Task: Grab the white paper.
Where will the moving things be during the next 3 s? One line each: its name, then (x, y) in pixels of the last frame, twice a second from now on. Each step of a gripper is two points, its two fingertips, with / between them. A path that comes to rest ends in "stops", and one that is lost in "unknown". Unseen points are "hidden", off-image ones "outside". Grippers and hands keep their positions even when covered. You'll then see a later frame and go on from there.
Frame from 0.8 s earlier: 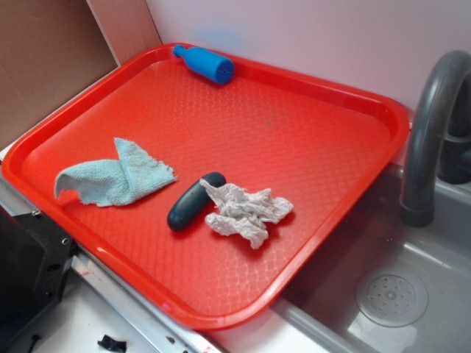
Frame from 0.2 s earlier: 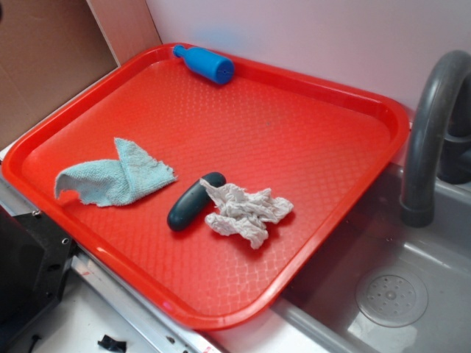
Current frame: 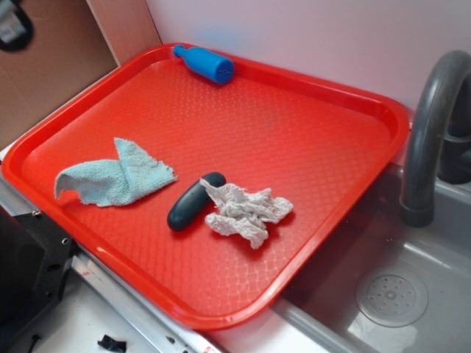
crumpled white paper: (246, 212) (246, 212) (246, 212) (246, 212) (256, 207) (221, 176) (122, 69)
robot's right gripper: (1, 9)/(21, 38) (164, 76)/(157, 130) (250, 150)/(225, 204) (264, 204)/(231, 254) (270, 215)/(245, 255) (230, 199)/(226, 219) (131, 71)/(139, 82)

